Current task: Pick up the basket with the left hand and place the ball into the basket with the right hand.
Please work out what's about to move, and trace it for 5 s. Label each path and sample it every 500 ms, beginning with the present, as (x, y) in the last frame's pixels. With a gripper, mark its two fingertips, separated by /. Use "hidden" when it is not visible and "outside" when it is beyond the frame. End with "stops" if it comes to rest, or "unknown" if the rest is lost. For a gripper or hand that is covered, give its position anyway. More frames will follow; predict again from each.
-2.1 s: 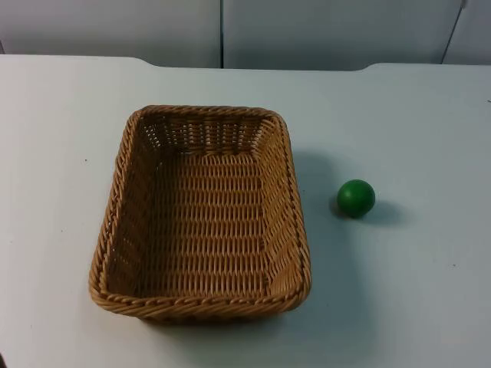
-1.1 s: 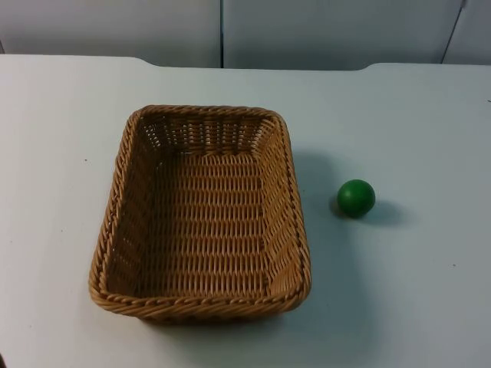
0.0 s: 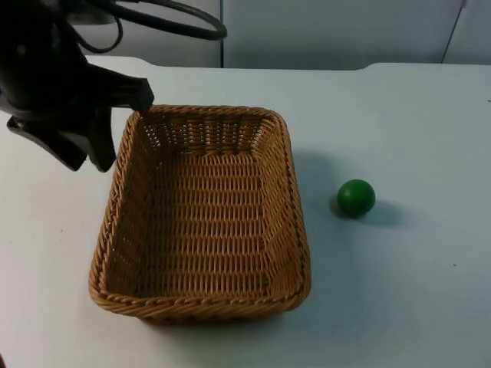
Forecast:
brown wicker basket: (203, 214) (203, 214) (203, 214) (192, 212) (183, 203) (175, 187) (167, 170) stops
robot's left gripper: (84, 162)/(114, 165) (99, 160)/(145, 164) (101, 188)/(144, 194) (126, 202)/(140, 204) (106, 183)/(115, 181) (91, 150)/(100, 146) (92, 167)/(102, 162) stops

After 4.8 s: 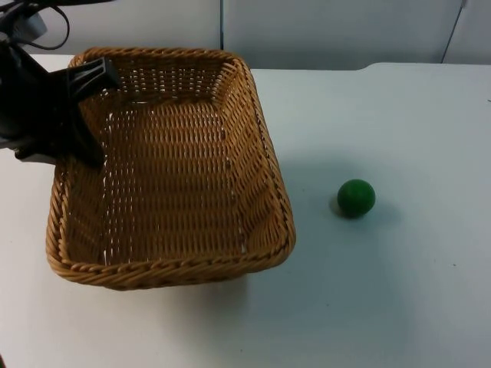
brown wicker basket: (167, 170) (167, 170) (167, 170) (167, 170) (167, 170) (167, 170) (167, 170) (167, 170) (172, 178) (188, 186) (210, 173)
green ball: (356, 198) (356, 198) (356, 198) (356, 198) (356, 198) (356, 195) (355, 187) (349, 119) (282, 38) (198, 73) (203, 114)
robot's left gripper: (92, 167)/(102, 162) (92, 167)/(102, 162) (92, 167)/(102, 162) (92, 167)/(102, 162) (92, 166)/(102, 162) (92, 166)/(102, 162) (92, 166)/(102, 161) (92, 166)/(102, 161) (95, 166)/(104, 161) (121, 184)/(130, 178) (140, 170)/(148, 164)
robot's right gripper: outside outside outside outside (384, 154)/(434, 148) (362, 174)/(409, 167) (364, 196)/(401, 191) (353, 133)/(383, 126) (295, 11)/(326, 2) (204, 67)/(232, 52) (215, 122)/(239, 107)

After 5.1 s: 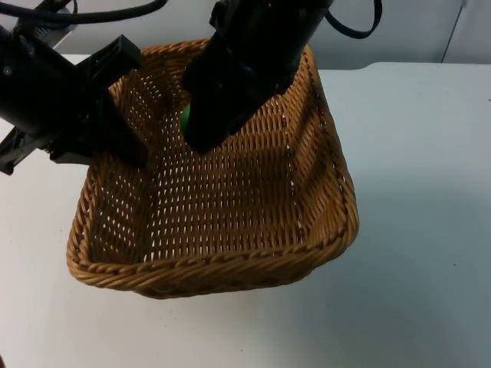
brown wicker basket: (214, 170) (214, 171) (213, 171) (206, 159) (193, 157) (195, 205) (188, 196) (186, 205) stops
green ball: (204, 123) (170, 159) (156, 184) (153, 166) (144, 222) (195, 271) (212, 269) (209, 266) (188, 264) stops
robot's left gripper: (140, 170)/(148, 164) (140, 170)/(148, 164) (140, 170)/(148, 164) (132, 159)/(141, 154) (123, 159)/(131, 154) (136, 195)/(144, 191) (132, 179)/(140, 176) (121, 192)/(150, 183) (90, 154)/(134, 146) (78, 64)/(78, 64) outside
robot's right gripper: (216, 123)/(239, 108) (228, 121)/(257, 102) outside outside outside outside stops

